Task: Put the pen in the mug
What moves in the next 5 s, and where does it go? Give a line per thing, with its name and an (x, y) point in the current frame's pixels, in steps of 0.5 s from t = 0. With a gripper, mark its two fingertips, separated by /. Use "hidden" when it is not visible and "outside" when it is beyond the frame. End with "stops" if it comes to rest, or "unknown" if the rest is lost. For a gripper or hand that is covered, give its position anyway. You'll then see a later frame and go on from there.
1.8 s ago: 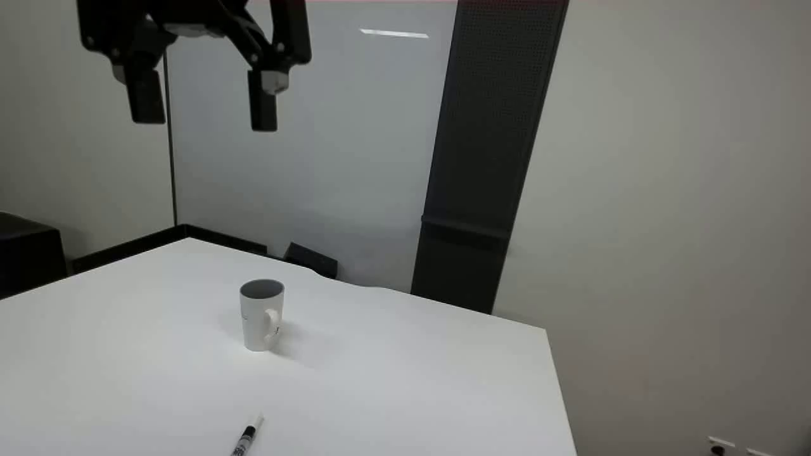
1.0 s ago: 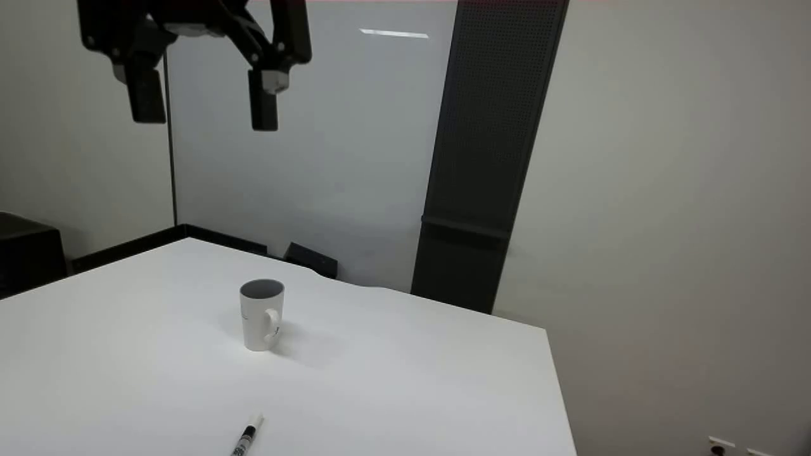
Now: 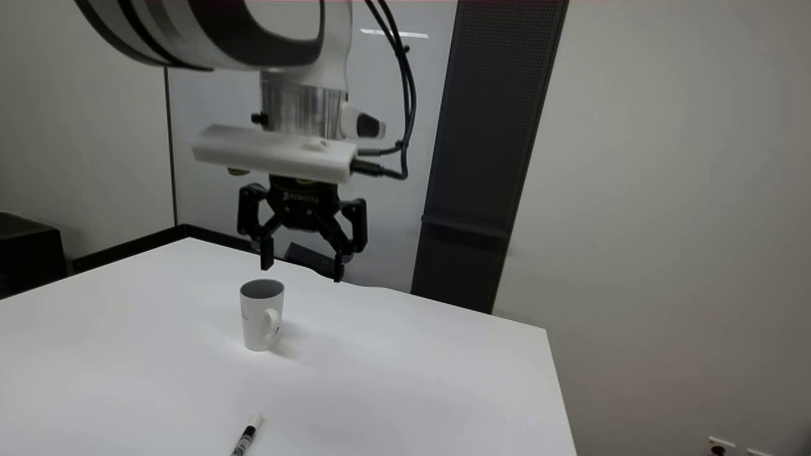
gripper: (338, 277)/(272, 267) (297, 324)/(238, 315) (270, 350)/(212, 344) (279, 372)/(224, 365) (283, 388)/(231, 377) (283, 388)/(230, 377) (279, 400)/(225, 388) (279, 409)/(227, 397) (275, 415)/(223, 403) (274, 420)/(222, 407) (270, 425)/(227, 416)

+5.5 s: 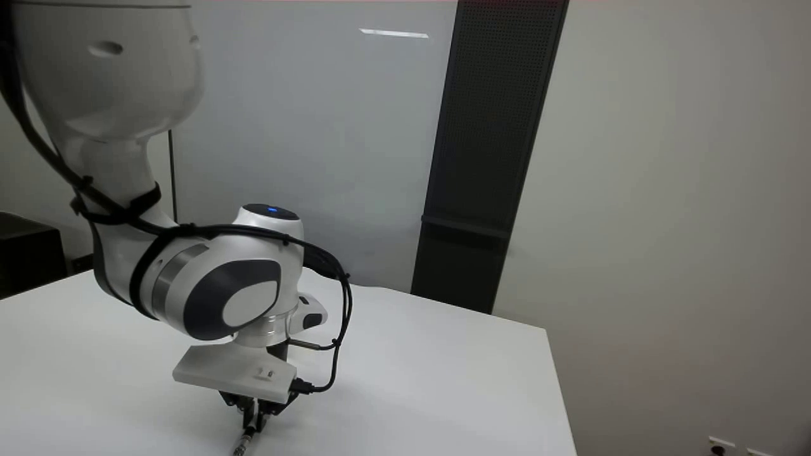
black and white marker pen: (243, 443) (254, 441) (314, 394) (378, 344) (385, 291) (375, 237) (315, 219) (287, 239) (282, 257) (275, 280) (266, 312)
gripper: (265, 426)/(247, 422) (273, 427)/(258, 424) (324, 383)/(312, 378) (411, 327)/(399, 322) (434, 270)/(424, 263) (403, 216)/(395, 209) (335, 197)/(329, 191) (310, 220)/(303, 214) (307, 240)/(300, 234) (298, 258)/(287, 249) (299, 259)/(278, 244)

